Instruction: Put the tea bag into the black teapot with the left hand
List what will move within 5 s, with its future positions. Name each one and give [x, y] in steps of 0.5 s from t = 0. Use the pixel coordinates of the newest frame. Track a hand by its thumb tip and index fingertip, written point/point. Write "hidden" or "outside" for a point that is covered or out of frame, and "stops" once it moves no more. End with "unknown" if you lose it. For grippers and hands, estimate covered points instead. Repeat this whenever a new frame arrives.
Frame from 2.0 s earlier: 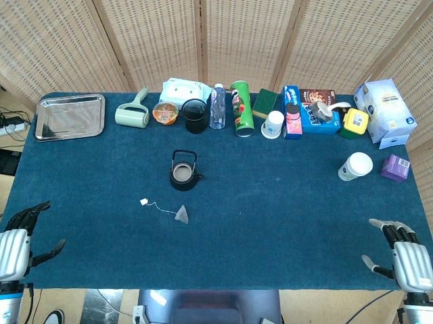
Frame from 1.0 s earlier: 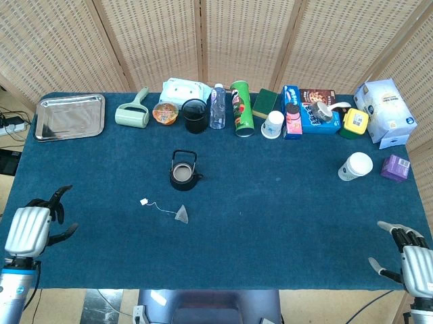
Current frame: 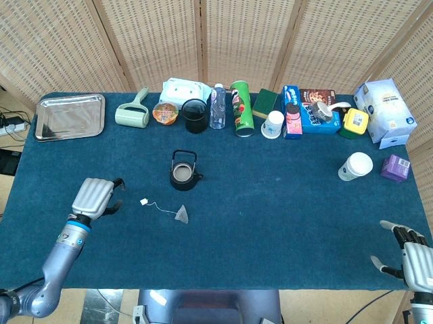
pyramid tea bag: [181, 215] [181, 215] [181, 215] [181, 215] [181, 215] [181, 215] [181, 215] [181, 215] [181, 209] [184, 197] [167, 174]
left robot hand: [121, 202]/[124, 188] [131, 203]/[134, 193] [135, 202]/[137, 194] [139, 205]/[142, 196] [143, 204]/[145, 198] [145, 204]/[146, 200] [145, 204]/[146, 200] [145, 202]/[147, 198] [148, 187]/[150, 183] [158, 171]/[160, 167] [165, 153]/[167, 150]
right robot hand: [372, 257]/[381, 222] [373, 257]/[382, 221] [375, 257]/[384, 223] [376, 259]/[386, 225] [378, 259]/[388, 225] [380, 261]/[391, 227] [381, 262]/[393, 228] [380, 261]/[392, 227] [378, 263]/[390, 227] [381, 265]/[393, 231] [383, 268]/[395, 234]

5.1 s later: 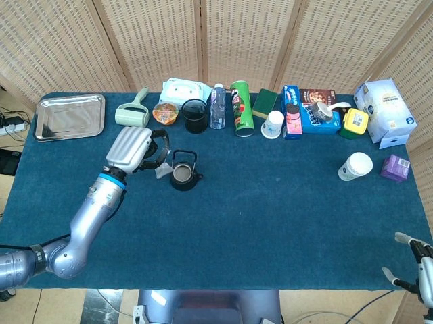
pyramid tea bag: [163, 170] [173, 171] [180, 174] stops
left robot hand: [166, 151]/[168, 147] [169, 149]/[171, 145] [170, 150]/[171, 146] [171, 149]/[173, 145] [174, 150]/[176, 146] [170, 162]/[174, 145] [159, 174]/[168, 151] [156, 180]/[167, 163] [162, 185]/[173, 169] [169, 188]/[178, 172] [169, 181]/[177, 166]
right robot hand: [384, 268]/[396, 234] [385, 270]/[399, 237] [388, 271]/[401, 238] [388, 271]/[402, 238] [389, 271]/[402, 238] [388, 271]/[402, 238] [387, 270]/[399, 237] [386, 269]/[399, 237] [389, 270]/[402, 238] stops

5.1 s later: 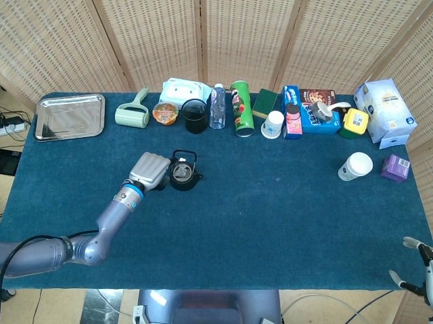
left robot hand: [168, 179]/[176, 164] [172, 184]/[179, 168] [173, 185]/[179, 171] [175, 186]/[181, 171] [176, 186]/[183, 170] [176, 183]/[182, 168] [173, 182]/[178, 166] [174, 185]/[179, 169] [178, 187]/[183, 173] [165, 183]/[172, 167] [138, 183]/[145, 163]

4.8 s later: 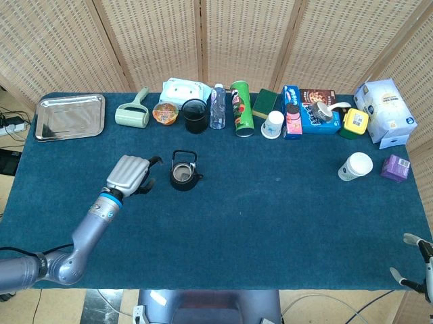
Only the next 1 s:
left robot hand: [154, 180]/[162, 163] [116, 188]/[119, 164] [61, 218]/[58, 192]
right robot hand: [391, 269]/[404, 236] [385, 259]/[396, 225] [375, 257]/[384, 221]

